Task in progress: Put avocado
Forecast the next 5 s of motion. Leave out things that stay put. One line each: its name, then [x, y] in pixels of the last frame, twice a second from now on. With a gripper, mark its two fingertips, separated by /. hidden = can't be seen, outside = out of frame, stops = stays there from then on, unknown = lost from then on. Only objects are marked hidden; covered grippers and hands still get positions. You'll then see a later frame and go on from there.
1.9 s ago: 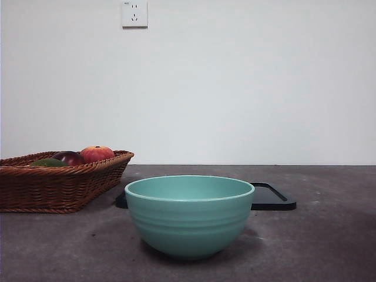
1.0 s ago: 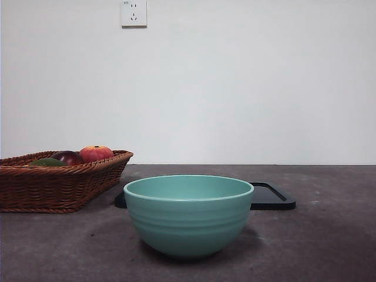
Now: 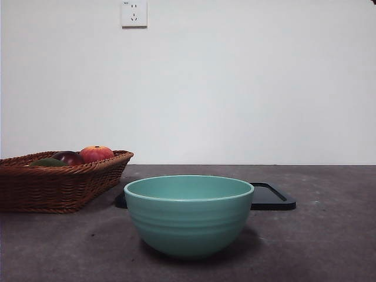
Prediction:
green avocado: [48, 172] [48, 172] [48, 172] [48, 172] [48, 172] [48, 172] [48, 172] [46, 172] [43, 127] [128, 91] [180, 167]
left gripper: outside outside outside outside outside [8, 138]/[65, 129] [19, 179]/[79, 169] [23, 188]/[70, 182] [25, 140]/[67, 137] [111, 109]/[162, 102] [165, 185]/[214, 185]

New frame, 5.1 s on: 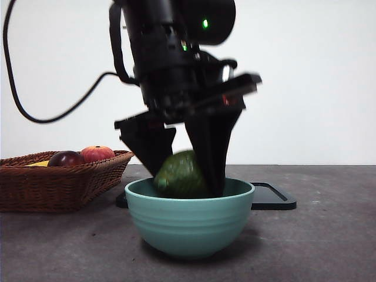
green avocado: [186, 179] [186, 204] [193, 212] [194, 213] [194, 213] [194, 213] [193, 213] [189, 212] [193, 198] [192, 149] [201, 175]
teal bowl: [189, 216] [189, 216] [189, 216] [189, 216] [189, 216] [189, 216] [189, 216] [189, 216] [191, 203] [193, 152] [196, 176]
left gripper: [170, 196]/[219, 198] [163, 221]/[212, 222] [171, 212]/[237, 209] outside outside outside outside outside outside outside outside
right gripper: outside outside outside outside outside outside [232, 124]/[289, 142] [220, 207]/[269, 206] [230, 203]/[236, 198] [225, 150]/[229, 150] [233, 149]/[248, 149]

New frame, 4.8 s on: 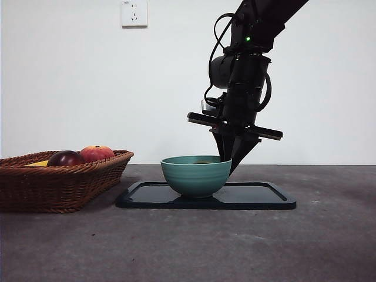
right gripper: [225, 176]/[229, 176] [248, 103]/[282, 103] [266, 44]/[324, 44] outside outside outside outside outside outside outside outside

